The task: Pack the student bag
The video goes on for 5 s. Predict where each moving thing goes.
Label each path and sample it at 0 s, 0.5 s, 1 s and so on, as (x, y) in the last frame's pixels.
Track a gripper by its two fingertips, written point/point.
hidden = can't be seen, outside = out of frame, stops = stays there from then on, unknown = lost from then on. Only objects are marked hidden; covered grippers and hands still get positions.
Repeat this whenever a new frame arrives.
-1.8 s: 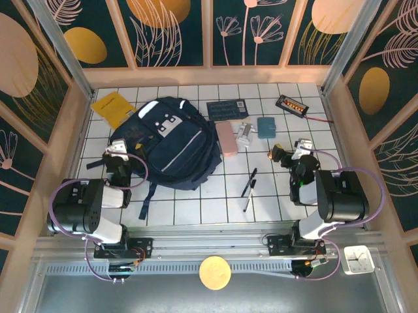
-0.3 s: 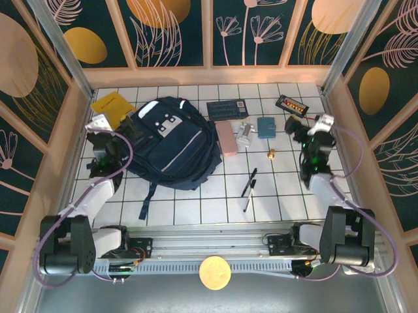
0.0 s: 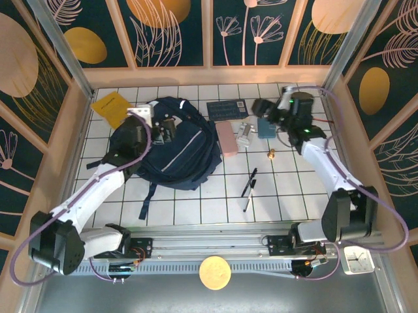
navy backpack: (167, 143) (167, 143) (167, 143) (167, 144) (170, 148) (172, 158) (171, 159) (170, 158) (169, 164) stops
robot's left gripper: (144, 122)/(168, 121) (177, 146)/(196, 153) (184, 150)/(195, 154) (187, 148)/(188, 148) (185, 143)/(186, 143) (182, 155)/(182, 155) (173, 156)/(173, 157) (174, 147)/(174, 148) (170, 151)/(171, 152) stops
robot's right gripper: (255, 104)/(271, 111) (219, 131)/(233, 138) (218, 131)/(233, 138) (218, 131)/(233, 138) (209, 133)/(223, 139) (206, 136)/(218, 142) (211, 135)/(223, 139) (220, 156)/(224, 144) (224, 154)/(227, 141) (220, 155)/(222, 142) (215, 153)/(217, 141)

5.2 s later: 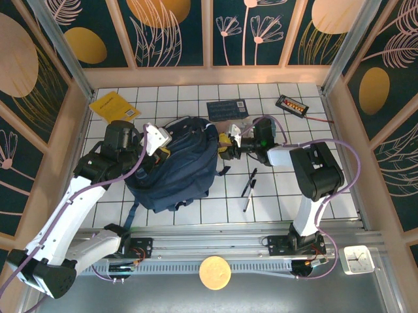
navy backpack: (167, 164) (166, 164) (165, 164) (165, 161) (163, 157) (162, 153) (169, 147) (175, 145) (175, 142) (176, 139) (175, 134)
robot's left gripper: (167, 150)/(168, 151) (167, 150)/(167, 151) (164, 149)/(164, 149) (161, 146)/(162, 146) (164, 144)/(164, 145) (168, 144)/(169, 144) (185, 142)/(186, 142) (188, 139)/(200, 139) (178, 150)/(194, 157) (190, 152)/(193, 153) (193, 135)/(194, 136)
robot's right gripper: (215, 151)/(217, 141) (216, 150)/(217, 146) (218, 152)/(218, 151) (219, 153)/(220, 152) (208, 154)/(208, 154) (209, 165)/(209, 165) (199, 168)/(200, 167) (214, 159)/(214, 159) (217, 156)/(217, 155) (215, 158)/(216, 158) (209, 158)/(209, 158)

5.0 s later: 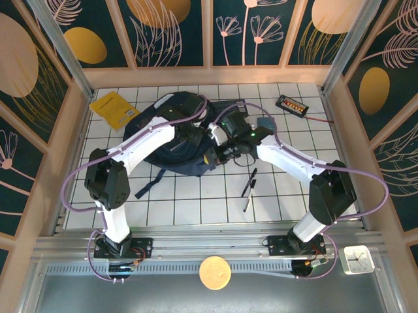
navy backpack: (174, 134) (172, 139) (178, 144) (179, 145) (179, 144) (179, 142) (178, 141) (178, 140) (179, 139) (187, 138) (193, 136)
robot's left gripper: (193, 136)/(194, 136) (188, 142)/(189, 142) (189, 144)/(189, 144) (190, 145)/(190, 145) (170, 137)/(188, 143) (172, 154)/(184, 156) (175, 156)/(185, 160) (179, 159)/(180, 159) (180, 158)/(181, 158) (182, 164)/(185, 165) (181, 168)/(188, 171)
robot's right gripper: (206, 160)/(207, 160) (181, 170)/(190, 168) (214, 142)/(226, 145) (210, 145)/(220, 149) (196, 136)/(197, 137) (185, 119)/(185, 120) (186, 122)/(186, 122) (187, 122)/(188, 122) (199, 127)/(199, 127) (204, 125)/(205, 125) (211, 120)/(211, 121)

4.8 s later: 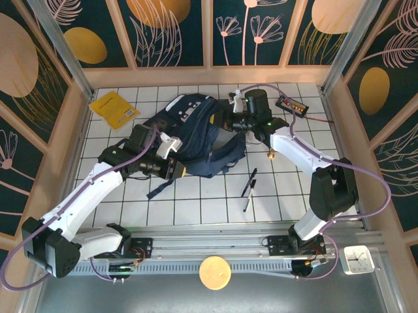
robot's left gripper: (182, 171)/(185, 172) (193, 161)/(202, 163) (194, 156)/(204, 160) (194, 156)/(204, 160) (192, 157)/(200, 161) (188, 158)/(198, 163) (188, 162)/(197, 166) (194, 162)/(198, 164) (189, 162)/(190, 162) (152, 174)/(152, 174) (175, 153)/(185, 156)
robot's right gripper: (211, 120)/(212, 120) (209, 122)/(209, 122) (208, 120)/(208, 121) (202, 120)/(202, 120) (201, 119)/(201, 119) (200, 119)/(201, 119) (201, 119)/(201, 119) (201, 119)/(201, 119) (205, 118)/(205, 118) (216, 116)/(217, 116) (204, 107)/(204, 108)

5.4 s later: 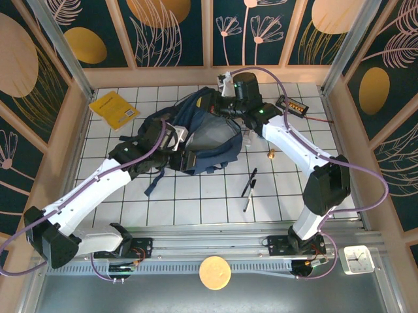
navy backpack: (189, 132) (189, 133) (189, 133) (188, 133) (186, 136) (183, 138) (180, 138) stops
dark blue book: hidden hidden hidden (227, 110) (227, 110) (227, 110) (227, 110) (227, 110) (234, 109) stops
robot's left gripper: (180, 156)/(192, 159) (173, 153)/(186, 156) (172, 152)/(184, 156) (179, 160)/(179, 160) (152, 158)/(153, 158) (132, 147)/(146, 146) (162, 122)/(180, 129) (170, 119)/(170, 119) (168, 118)/(169, 118) (172, 127)/(172, 127) (172, 130)/(173, 130)
robot's right gripper: (198, 104)/(198, 104) (198, 104)/(198, 104) (198, 104)/(199, 104) (200, 105)/(200, 105) (202, 109)/(202, 109) (198, 108)/(198, 108) (178, 104)/(178, 104) (190, 103)/(197, 108) (249, 93)/(261, 98) (255, 105)/(265, 109) (250, 109)/(256, 110)

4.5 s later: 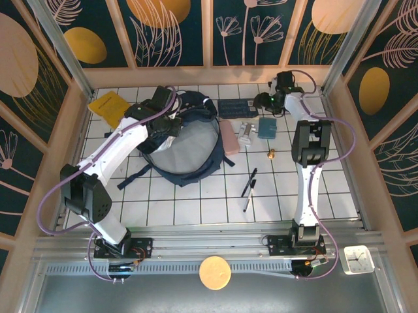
robot's left gripper: (172, 127)/(172, 127) (172, 130)/(173, 130) (173, 134)/(173, 134) (173, 133)/(174, 133) (174, 130)/(175, 130) (176, 130)/(177, 130) (177, 132)/(177, 133) (176, 136)/(177, 136) (174, 135)/(175, 135) (165, 131)/(166, 131) (156, 124)/(178, 122)
robot's right gripper: (255, 106)/(266, 109) (250, 109)/(256, 110) (251, 110)/(251, 110) (256, 85)/(256, 85) (256, 89)/(265, 93) (258, 107)/(268, 111) (251, 111)/(261, 113) (253, 112)/(254, 112) (252, 111)/(252, 111) (255, 108)/(256, 109) (251, 108)/(260, 113)

